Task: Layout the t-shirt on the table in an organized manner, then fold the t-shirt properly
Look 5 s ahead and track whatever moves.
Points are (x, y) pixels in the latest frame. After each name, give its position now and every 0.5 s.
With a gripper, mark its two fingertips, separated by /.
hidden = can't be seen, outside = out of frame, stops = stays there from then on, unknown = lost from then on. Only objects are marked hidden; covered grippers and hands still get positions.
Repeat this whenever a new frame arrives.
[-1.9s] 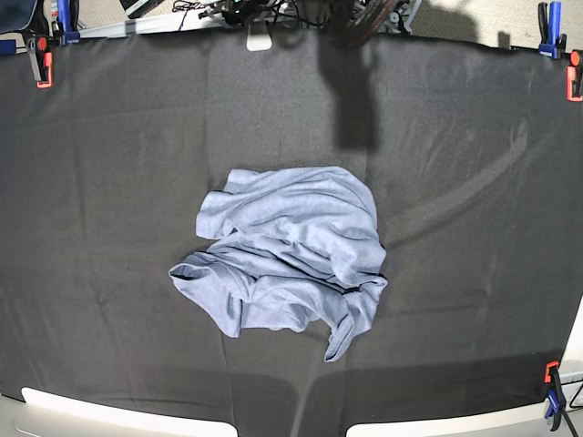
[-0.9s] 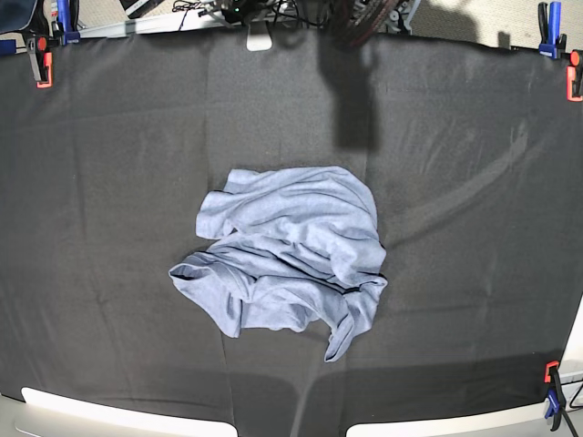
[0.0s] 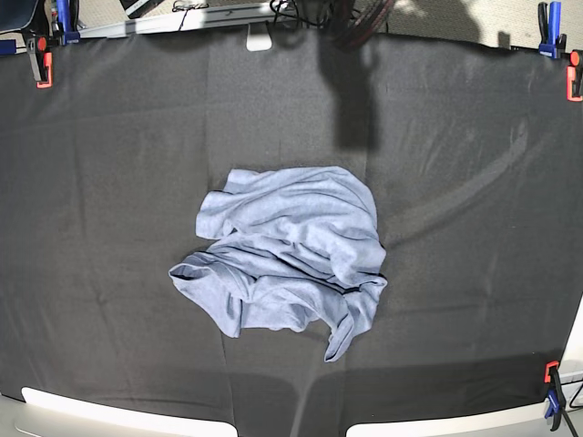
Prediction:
robot's left gripper: outside (493, 0)/outside (506, 76)/(495, 72) (511, 131)/(500, 128) (508, 134)/(497, 130) stops
robot's right gripper: outside outside (123, 80)/(110, 83) (127, 168)/(108, 174) (166, 222)/(144, 231) (182, 294)/(162, 301) (222, 312)/(207, 325) (251, 320)/(236, 333) (261, 306)/(247, 319) (264, 297)/(237, 323) (270, 275)/(255, 288)

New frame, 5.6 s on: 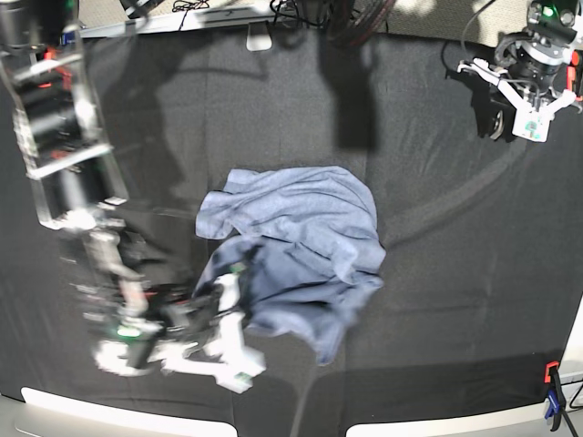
blue t-shirt: (290, 253) (252, 244) (215, 214) (215, 209) (215, 209) (215, 209) (215, 209) (220, 210) (245, 211) (306, 205) (321, 204)
robot's left gripper: (506, 136)/(494, 133) (506, 136)/(494, 132) (505, 136)/(493, 133) (468, 160)/(456, 155) (385, 176)/(371, 166) (370, 159)/(358, 150) (342, 176)/(328, 168) (335, 180)/(324, 175) (373, 218)/(372, 218) (487, 236)/(486, 235) (491, 227)/(468, 220)
robot's right gripper: (236, 320)/(235, 322) (132, 269)/(130, 271) (68, 181)/(66, 181) (112, 164)/(91, 171) (115, 171)/(94, 179) (116, 172)/(95, 179) (121, 178)/(101, 185) (122, 175)/(101, 182) (122, 176)/(101, 183) (123, 177)/(103, 184) (195, 213)/(175, 226)

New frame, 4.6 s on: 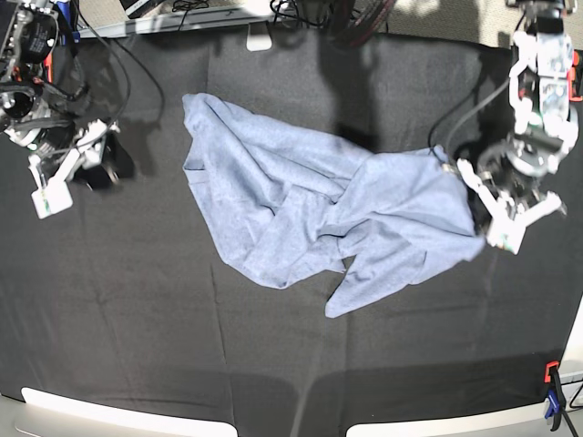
robot's left gripper: (483, 228)/(482, 228) (491, 227)/(468, 220) (491, 227)/(468, 220) (486, 227)/(464, 220) (486, 227)/(463, 220) (486, 227)/(463, 220) (486, 227)/(463, 220) (486, 227)/(463, 220) (486, 223)/(463, 216) (485, 207)/(463, 201) (485, 208)/(463, 202)
robot's right gripper: (129, 185)/(110, 192) (224, 223)/(203, 236) (257, 265)/(234, 273) (253, 278)/(231, 283) (258, 264)/(244, 267) (253, 273)/(253, 273) (267, 274)/(241, 281) (264, 257)/(248, 261) (256, 289)/(255, 289) (312, 196)/(311, 198) (371, 123)/(370, 125)

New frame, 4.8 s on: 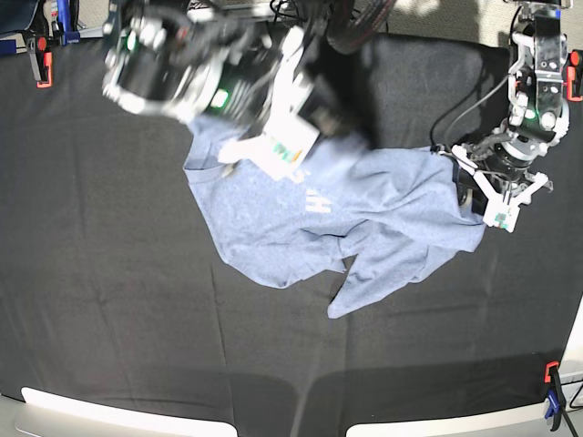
blue t-shirt: (322, 203) (321, 205) (318, 239) (306, 298) (313, 292) (314, 288) (313, 289) (313, 289) (313, 290) (313, 296) (332, 323)
robot's left gripper: (485, 208)/(463, 202) (484, 221)/(462, 215) (489, 271)/(466, 265) (488, 261)/(466, 256) (487, 247)/(465, 242) (440, 221)/(417, 208) (390, 215)/(366, 204) (375, 195)/(353, 185) (374, 216)/(357, 211) (417, 268)/(416, 268) (489, 380)/(488, 380)
robot's right gripper: (354, 136)/(352, 138) (321, 210)/(319, 211) (270, 377)/(268, 378) outside outside outside (181, 331)/(157, 336) (154, 290)/(127, 297) (159, 293)/(133, 300) (160, 292)/(133, 299) (168, 290)/(142, 299)

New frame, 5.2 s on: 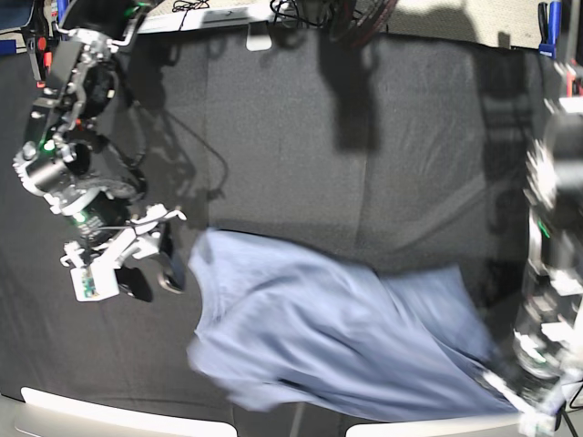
blue t-shirt: (339, 333) (335, 328) (334, 326) (334, 326) (334, 326) (334, 326) (334, 326) (334, 327) (335, 329) (326, 319) (278, 269)
robot's left gripper: (529, 404)/(529, 404) (532, 394)/(514, 396) (512, 361)/(494, 359) (514, 326)/(493, 321) (495, 276)/(478, 273) (483, 238)/(465, 235) (461, 222)/(443, 219) (463, 220)/(445, 217) (463, 221)/(445, 217) (463, 221)/(445, 217) (448, 215)/(431, 212)
robot's right gripper: (179, 291)/(152, 298) (202, 288)/(175, 298) (243, 236)/(225, 257) (234, 232)/(221, 254) (228, 249)/(228, 249) (183, 233)/(183, 234) (231, 212)/(213, 240) (252, 233)/(242, 260) (233, 249)/(233, 250) (180, 248)/(180, 249) (107, 180)/(107, 181)

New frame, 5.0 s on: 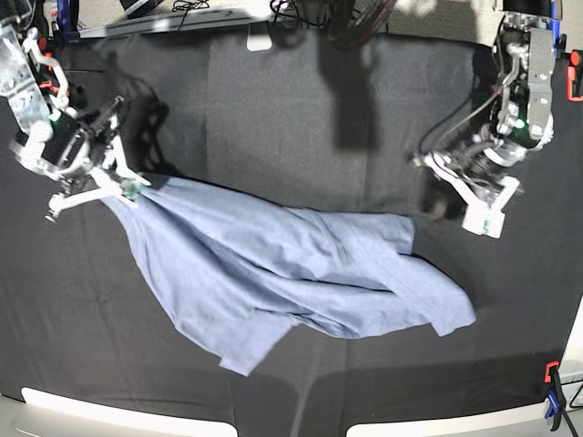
blue t-shirt: (278, 269) (275, 263) (275, 263) (275, 263) (274, 260) (274, 260) (274, 260) (285, 255) (303, 244) (310, 240) (309, 239)
robot's left gripper: (448, 215)/(431, 212) (376, 214)/(356, 210) (364, 224)/(348, 222) (425, 277)/(425, 277) (465, 249)/(461, 249) (388, 206)/(359, 204) (366, 218)/(350, 219) (421, 193)/(420, 193) (519, 173)/(518, 172) (549, 186)/(548, 186) (547, 186)/(546, 186)
robot's right gripper: (107, 180)/(107, 181) (135, 172)/(123, 189) (134, 175)/(121, 191) (134, 175)/(121, 191) (142, 174)/(129, 191) (151, 177)/(137, 193) (150, 177)/(137, 193) (150, 177)/(137, 193) (151, 177)/(138, 193) (181, 175)/(166, 190) (109, 160)/(91, 165)

